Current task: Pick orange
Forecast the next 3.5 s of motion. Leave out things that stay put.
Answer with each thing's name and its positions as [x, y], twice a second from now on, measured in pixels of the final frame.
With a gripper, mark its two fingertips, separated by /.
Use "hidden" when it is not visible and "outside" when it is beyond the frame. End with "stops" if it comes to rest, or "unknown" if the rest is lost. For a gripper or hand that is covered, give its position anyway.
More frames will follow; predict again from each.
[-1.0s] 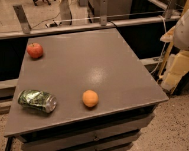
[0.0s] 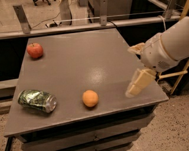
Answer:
robot gripper: [128, 50]/[127, 95] [107, 52]/[104, 96] [100, 52]/[96, 96] [98, 61]/[95, 104] [94, 73]/[92, 115] [91, 78]/[88, 111] [87, 84]/[85, 106] [84, 87]/[83, 103]

